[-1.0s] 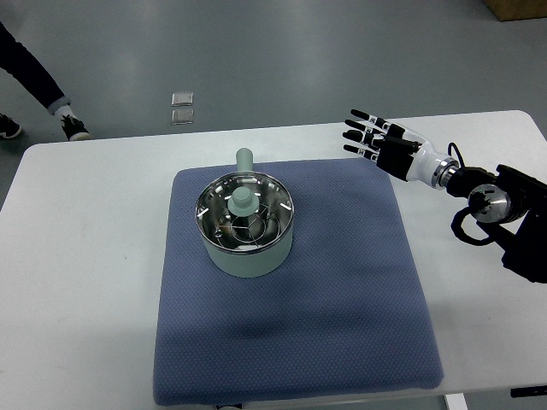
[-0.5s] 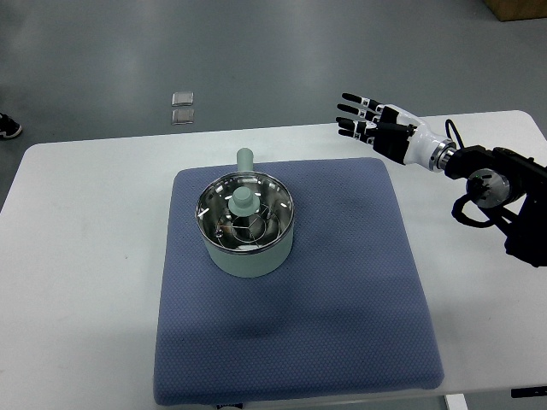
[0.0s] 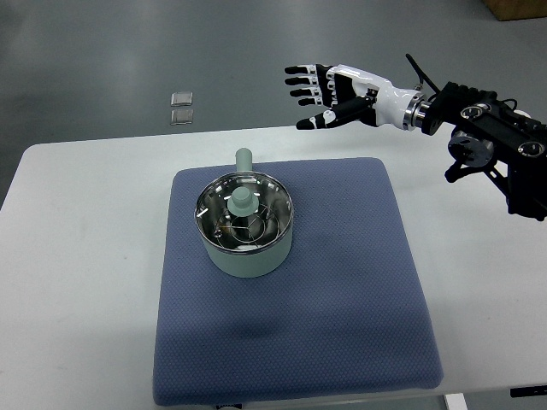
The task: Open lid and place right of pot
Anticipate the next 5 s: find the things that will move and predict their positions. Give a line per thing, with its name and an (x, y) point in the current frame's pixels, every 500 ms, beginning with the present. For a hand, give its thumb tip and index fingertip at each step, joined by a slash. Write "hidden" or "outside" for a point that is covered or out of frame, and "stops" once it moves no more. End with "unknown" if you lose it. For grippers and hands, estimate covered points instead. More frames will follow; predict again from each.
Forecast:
glass lid with green knob: (244, 211) (244, 211) (244, 211) (244, 211) (244, 211) (245, 211) (245, 210) (242, 209) (240, 202) (250, 184) (320, 164)
white and black robot hand: (297, 126)/(285, 70) (274, 192)/(209, 145) (267, 204)/(194, 180) (273, 206)/(214, 192) (263, 202)/(219, 196) (253, 203)/(224, 201) (252, 203)/(230, 203) (250, 200)/(228, 201) (249, 193)/(228, 194) (260, 173)/(238, 173) (325, 154)/(316, 154)

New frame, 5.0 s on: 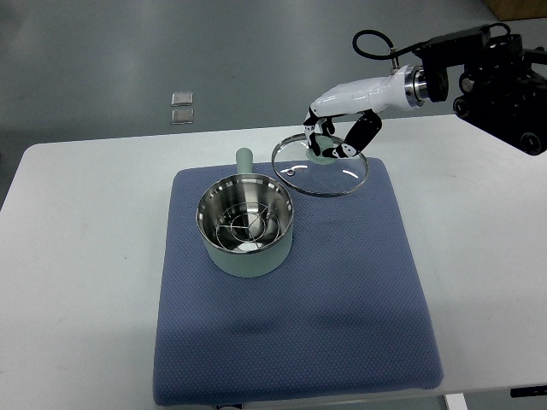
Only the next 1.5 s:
glass lid with green knob: (320, 164) (343, 215) (338, 222) (338, 223)
white and black robot hand: (325, 154)/(316, 154) (344, 205)/(338, 205) (344, 193)/(304, 146) (352, 134)/(344, 90)

